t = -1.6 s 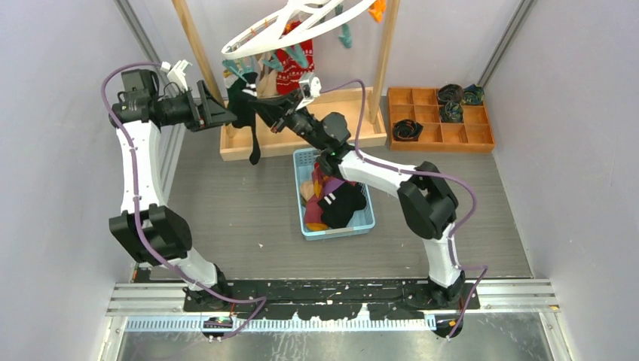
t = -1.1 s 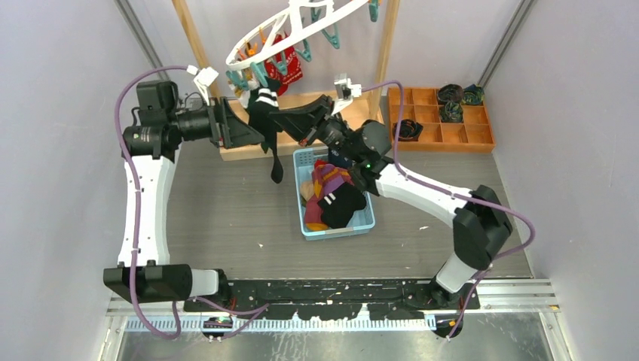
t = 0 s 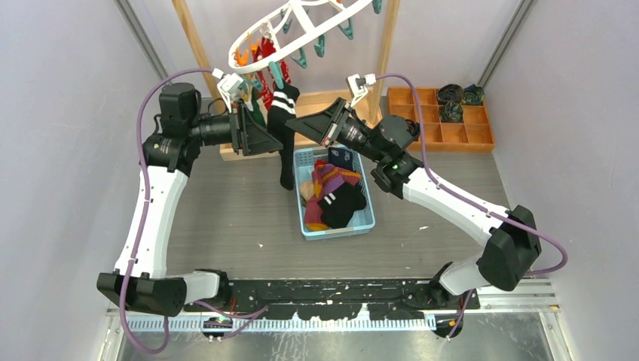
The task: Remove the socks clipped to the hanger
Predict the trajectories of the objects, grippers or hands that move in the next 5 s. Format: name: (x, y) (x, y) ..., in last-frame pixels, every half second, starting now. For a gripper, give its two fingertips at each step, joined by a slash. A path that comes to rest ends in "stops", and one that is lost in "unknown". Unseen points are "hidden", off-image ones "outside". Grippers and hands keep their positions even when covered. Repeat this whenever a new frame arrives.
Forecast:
right gripper: (286, 122)/(288, 126) (282, 115)/(284, 120) (278, 108)/(281, 113) (275, 102)/(278, 107) (271, 95)/(275, 101) (267, 89)/(272, 95) (264, 82)/(269, 89) (260, 76)/(266, 83) (269, 69)/(274, 77) (269, 65)/(274, 73) (262, 66)/(267, 73)

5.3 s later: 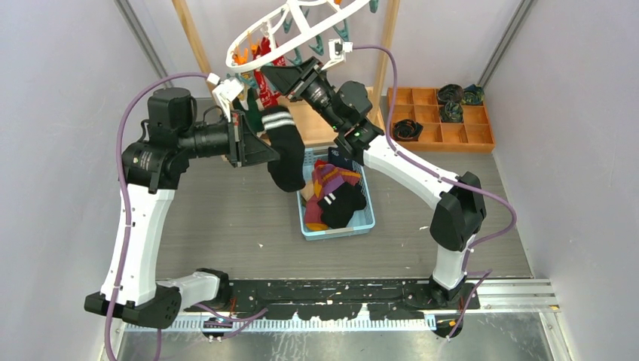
black sock with white stripes: (285, 150) (286, 170) (278, 184) (283, 177) (306, 179) (332, 191) (337, 193) (340, 196) stops
green sock with yellow dots: (254, 113) (255, 116) (252, 106) (250, 101) (246, 94) (242, 95) (242, 94) (243, 92) (249, 90) (247, 92) (244, 104)
green sock with yellow dots: hidden (260, 114) (257, 101) (257, 97) (256, 91) (256, 91) (256, 90) (258, 89) (263, 86) (259, 85) (254, 89)
left gripper: (280, 158)/(278, 155) (279, 167)/(277, 163) (276, 168)/(275, 164) (278, 167)/(273, 159) (272, 160)/(260, 145) (253, 141)/(240, 126) (245, 123)/(234, 108) (242, 106)/(231, 93) (246, 96)/(239, 86) (242, 97)/(238, 91) (244, 102)/(241, 98)
right gripper: (261, 67)/(266, 74) (265, 79)/(271, 87) (280, 133)/(284, 139) (286, 159)/(288, 165) (310, 164)/(312, 169) (334, 173)/(338, 182) (334, 162)/(339, 179) (339, 158)/(344, 178) (342, 160)/(350, 179) (344, 160)/(354, 180) (334, 160)/(344, 179)

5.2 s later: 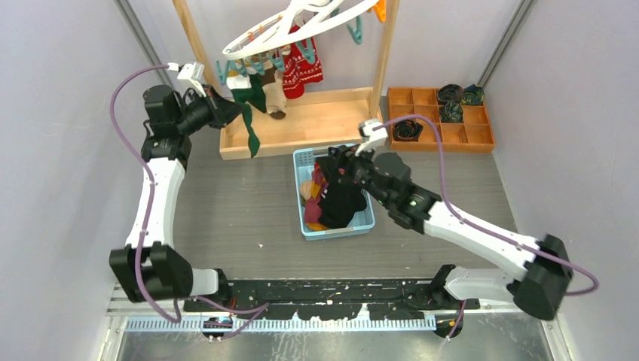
green sock with yellow dots: (246, 113) (253, 123) (260, 127) (278, 128) (279, 139) (313, 132) (303, 142) (294, 145) (289, 147) (289, 154) (290, 156)
green sock with yellow dots: (257, 93) hidden hidden (249, 108) (281, 119) (261, 104) (286, 117) (280, 123) (280, 120) (266, 124) (270, 122)
white round clip hanger: (304, 19) (304, 22) (306, 24) (306, 23) (303, 26) (302, 25) (295, 26) stops
left gripper: (246, 109)/(243, 105) (253, 121)/(251, 117) (262, 130)/(260, 125) (270, 136)/(262, 127) (260, 137)/(250, 129) (257, 139)/(247, 132) (280, 159)/(273, 152) (287, 166)/(282, 160) (288, 172)/(285, 168) (291, 182)/(289, 178) (290, 185)/(288, 182)
right gripper: (319, 159)/(327, 178) (283, 137)/(272, 154) (260, 134)/(254, 145) (275, 137)/(278, 143) (275, 142)/(277, 146) (313, 130)/(316, 135) (295, 147)/(298, 151) (286, 149)/(289, 153) (283, 150)/(286, 154) (288, 119)/(295, 127) (277, 95)/(283, 104)

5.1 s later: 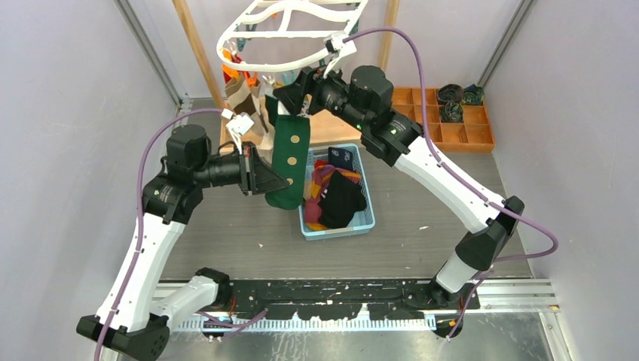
green sock with yellow dots: (290, 157) (286, 157) (278, 191) (270, 203) (270, 197) (295, 189) (313, 187) (328, 188) stops
left gripper: (290, 185)/(288, 182) (289, 185)/(287, 182) (284, 193)/(282, 189) (280, 195)/(278, 191) (279, 193)/(277, 189) (280, 204)/(267, 183) (271, 195)/(257, 173) (259, 179)/(248, 162) (249, 168)/(237, 155) (239, 161)/(227, 150) (241, 157)/(230, 148)
right gripper: (274, 91)/(280, 100) (274, 84)/(279, 91) (274, 89)/(281, 97) (297, 126)/(291, 138) (290, 171)/(288, 178) (299, 177)/(302, 182) (316, 171)/(319, 178) (332, 166)/(334, 177) (307, 149)/(311, 163) (269, 130)/(276, 144) (268, 134)/(272, 140)

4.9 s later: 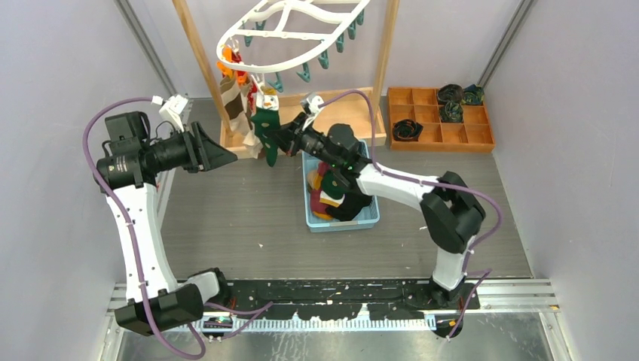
green sock with yellow dots: (266, 127) (281, 144) (285, 148) (283, 149) (282, 141) (282, 140) (281, 146) (279, 151) (277, 160) (274, 169) (272, 175)
left gripper: (238, 158)/(226, 149) (266, 152)/(257, 144) (282, 146)/(275, 138) (284, 141)/(280, 136) (283, 140)/(280, 136) (283, 144)/(281, 140) (283, 148)/(281, 144) (282, 149)/(280, 145) (281, 151)/(279, 147) (280, 153)/(278, 149) (277, 158)/(275, 154)
right gripper: (267, 132)/(271, 138) (277, 152)/(280, 156) (281, 159)/(284, 163) (279, 160)/(282, 164) (286, 142)/(291, 149) (280, 110)/(287, 119) (263, 94)/(270, 103) (256, 92)/(263, 101) (257, 87)/(264, 96) (258, 83)/(264, 92) (285, 104)/(275, 118)

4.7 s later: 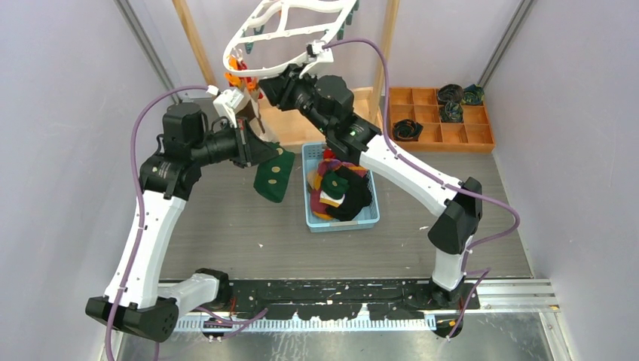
green sock with yellow dots: (274, 173) (271, 176) (273, 178) (276, 185) (314, 180) (330, 197) (332, 202) stops
left gripper: (280, 154)/(278, 150) (276, 161)/(274, 157) (279, 163)/(277, 159) (285, 168)/(278, 158) (285, 176)/(271, 159) (269, 167)/(256, 151) (245, 151)/(232, 138) (236, 150)/(222, 136) stops
right gripper: (259, 82)/(265, 91) (298, 115)/(280, 132) (290, 145)/(282, 170) (284, 170)/(285, 177) (318, 169)/(321, 173) (336, 178)/(339, 188) (334, 172)/(336, 190) (328, 175)/(330, 194) (332, 142)/(335, 159) (338, 147)/(342, 159) (338, 155)/(344, 164)

